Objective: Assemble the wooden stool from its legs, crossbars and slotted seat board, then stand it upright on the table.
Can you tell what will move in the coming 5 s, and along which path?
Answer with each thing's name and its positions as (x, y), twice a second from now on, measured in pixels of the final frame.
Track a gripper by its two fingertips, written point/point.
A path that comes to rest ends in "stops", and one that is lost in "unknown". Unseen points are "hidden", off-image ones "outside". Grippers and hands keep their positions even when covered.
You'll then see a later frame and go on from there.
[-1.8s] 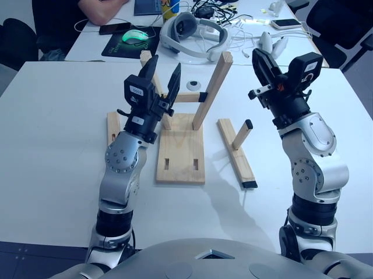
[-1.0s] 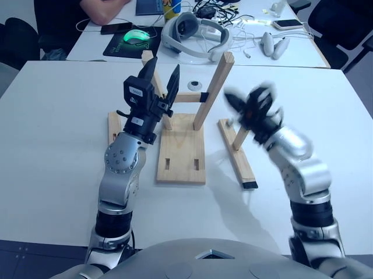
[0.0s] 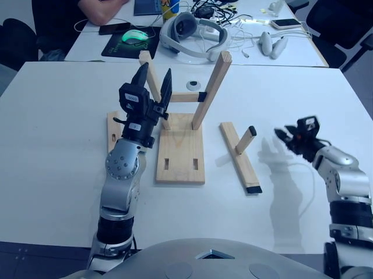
wooden leg with attached crossbar: (242, 153) (242, 153) (242, 153) (241, 153) (248, 145) (283, 44) (256, 34) (237, 55) (225, 76) (218, 84) (213, 91)
left gripper: (147, 62)/(170, 68) (139, 68)/(162, 73) (141, 73)/(164, 78) (150, 66)/(173, 73) (132, 70)/(154, 74) (113, 57)/(134, 59) (162, 28)/(158, 26) (184, 32)/(175, 27) (193, 44)/(185, 38) (192, 55)/(187, 50) (191, 65)/(189, 59)
right gripper: (274, 130)/(284, 126) (253, 154)/(266, 144) (237, 166)/(252, 154) (231, 162)/(245, 153) (243, 153)/(255, 144) (266, 60)/(282, 57) (231, 54)/(245, 47) (215, 80)/(227, 70) (207, 104)/(217, 93) (203, 114)/(212, 102) (200, 122)/(208, 109)

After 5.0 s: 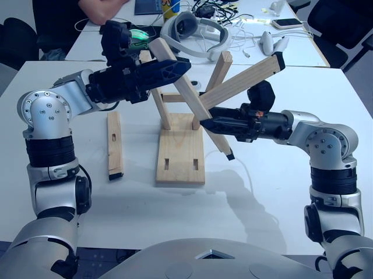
wooden leg with attached crossbar: (213, 91) (206, 95) (181, 103) (170, 131) (168, 133) (166, 133) (164, 133) (164, 133) (164, 134) (163, 137) (163, 139)
left gripper: (191, 65)/(189, 59) (187, 70)/(185, 64) (174, 87)/(173, 73) (167, 124)/(165, 108) (165, 127)/(163, 110) (163, 128)/(162, 111) (161, 129)/(160, 111) (160, 129)/(160, 112) (161, 130)/(161, 113) (159, 135)/(160, 117) (159, 138)/(161, 121)
right gripper: (200, 122)/(208, 109) (207, 144)/(210, 125) (232, 158)/(236, 145) (223, 160)/(229, 148) (220, 161)/(227, 149) (215, 165)/(222, 150) (210, 168)/(218, 151) (194, 176)/(200, 153) (184, 179)/(188, 154) stops

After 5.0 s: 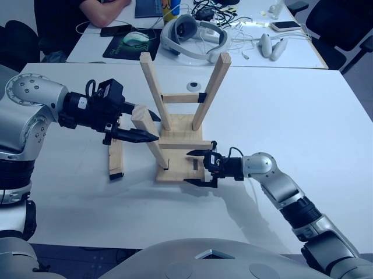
wooden stool seat with two legs and crossbar: (184, 127) (188, 127) (188, 128) (184, 121) (181, 114) (180, 112) (180, 112) (180, 112) (179, 111) stops
wooden leg with attached crossbar: (163, 139) (162, 148) (161, 145) (157, 137) (152, 128) (150, 125) (151, 126) (151, 126) (149, 126) (147, 126) (146, 126)
left gripper: (159, 138)/(161, 121) (157, 153)/(159, 134) (156, 149)/(157, 131) (148, 143)/(145, 118) (141, 137)/(133, 104) (133, 130)/(119, 102) (124, 123)/(105, 107) (115, 116)/(91, 113) (110, 75)/(92, 72) (106, 34)/(93, 32) (103, 1)/(93, 0)
right gripper: (184, 180)/(186, 154) (186, 184)/(189, 159) (187, 184)/(189, 159) (194, 181)/(198, 158) (202, 179)/(207, 157) (205, 175)/(211, 156) (205, 171)/(212, 154) (206, 166)/(213, 153) (196, 159)/(201, 150) (185, 153)/(189, 148) (177, 148)/(179, 146)

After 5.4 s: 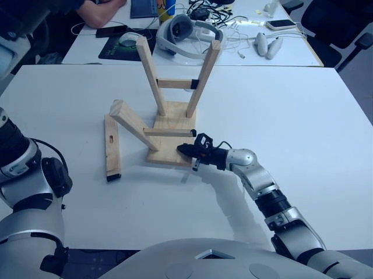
wooden stool seat with two legs and crossbar: (176, 110) (174, 112) (173, 115) (174, 112) (175, 110) (185, 106) (182, 108) stops
wooden leg with attached crossbar: (145, 126) (143, 128) (136, 127) (138, 124) (140, 121) (167, 120) (162, 123) (162, 122) (159, 122) stops
slotted wooden leg: (113, 146) (113, 146) (113, 146) (114, 146) (116, 146) (119, 146) (116, 147) (115, 147) (115, 147) (109, 145) (81, 107)
left gripper: outside (150, 88)/(146, 85) outside outside (87, 60)/(83, 58) (97, 110)/(93, 109) (116, 123)/(113, 122) (127, 139)/(110, 139) (127, 147)/(108, 146) (117, 145)/(103, 145) (89, 110)/(73, 111)
right gripper: (177, 148)/(178, 146) (174, 150)/(176, 148) (167, 153)/(169, 151) (168, 152)/(170, 149) (168, 150)/(170, 147) (188, 144)/(190, 142) (185, 146)/(187, 144) (184, 145)/(186, 143) (181, 145)/(183, 143) (180, 146)/(181, 144) (193, 158)/(195, 155)

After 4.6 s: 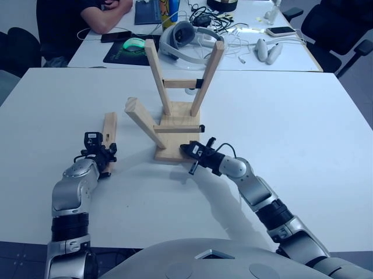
slotted wooden leg: (108, 144) (74, 98) (50, 0) (146, 15) (212, 24) (227, 29) (233, 36) (236, 40) (239, 43) (256, 53) (266, 69)
left gripper: (114, 144)/(101, 144) (82, 101)/(65, 102) outside outside (237, 17)/(223, 4) (237, 38)/(219, 17) (234, 50)/(218, 29) (234, 58)/(220, 35) (233, 65)/(222, 41) (197, 75)/(184, 41) (157, 89)/(142, 47)
right gripper: (180, 146)/(181, 145) (196, 161)/(198, 158) (258, 63)/(262, 51) (284, 24)/(277, 19) (294, 0)/(274, 1) (280, 0)/(256, 8) (273, 0)/(257, 15) (274, 0)/(258, 15) (276, 0)/(260, 15) (283, 16)/(270, 23) (282, 43)/(272, 41)

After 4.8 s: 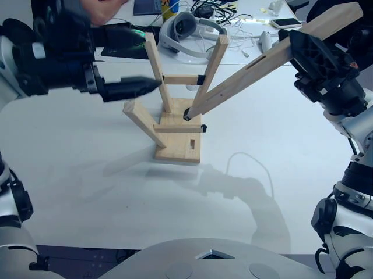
wooden stool seat with two legs and crossbar: (181, 106) (180, 106) (179, 105) (179, 105) (179, 105) (179, 105) (176, 105) (176, 105) (175, 105) (173, 106) (172, 106)
wooden leg with attached crossbar: (156, 122) (150, 119) (145, 116) (143, 115) (142, 115) (142, 114) (138, 113) (136, 113) (134, 112) (131, 113) (130, 115)
slotted wooden leg: (271, 61) (258, 81) (245, 102) (227, 116) (216, 121) (210, 122) (203, 123) (200, 123) (197, 124) (195, 129) (192, 132)
left gripper: (161, 83)/(146, 39) (151, 98)/(137, 59) (140, 114)/(128, 79) (137, 118)/(127, 86) (139, 118)/(128, 86) (139, 118)/(129, 87) (139, 120)/(127, 88) (136, 121)/(121, 90) (135, 122)/(116, 93) (136, 125)/(116, 96) (139, 129)/(117, 101)
right gripper: (290, 31)/(279, 31) (269, 60)/(263, 56) (248, 88)/(248, 80) (222, 110)/(226, 98) (208, 121)/(213, 106) (200, 123)/(206, 108) (195, 126)/(201, 110) (191, 126)/(197, 111) (188, 128)/(194, 113) (185, 134)/(192, 119) (182, 139)/(190, 123)

